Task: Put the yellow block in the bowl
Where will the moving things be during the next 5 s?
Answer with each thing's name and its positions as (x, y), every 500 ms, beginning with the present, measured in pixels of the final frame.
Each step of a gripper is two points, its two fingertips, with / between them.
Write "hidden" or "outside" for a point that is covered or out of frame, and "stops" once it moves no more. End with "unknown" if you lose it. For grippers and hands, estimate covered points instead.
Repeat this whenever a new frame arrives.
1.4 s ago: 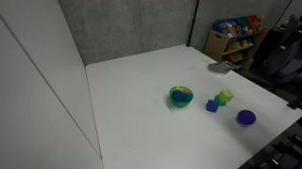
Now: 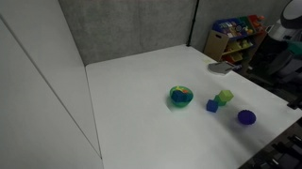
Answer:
yellow block: (226, 96) (226, 96) (226, 96) (225, 95) (223, 93) (221, 90) (212, 81) (201, 79) (193, 84) (187, 87) (186, 88)
gripper: (259, 72)/(249, 74) (249, 85)/(237, 87) (239, 90)/(227, 91) (237, 94)/(224, 95) (233, 97)/(225, 98) (228, 91)/(221, 92) (219, 81)/(212, 83) (208, 78)/(202, 81) (198, 83)/(193, 87) (193, 86)/(188, 90) (193, 83)/(186, 89)

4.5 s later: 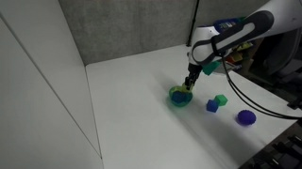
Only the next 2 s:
gripper: (193, 86)/(189, 89) (192, 84)/(187, 90) (195, 75)/(189, 81) (211, 64)/(204, 70) (238, 57)/(230, 62)

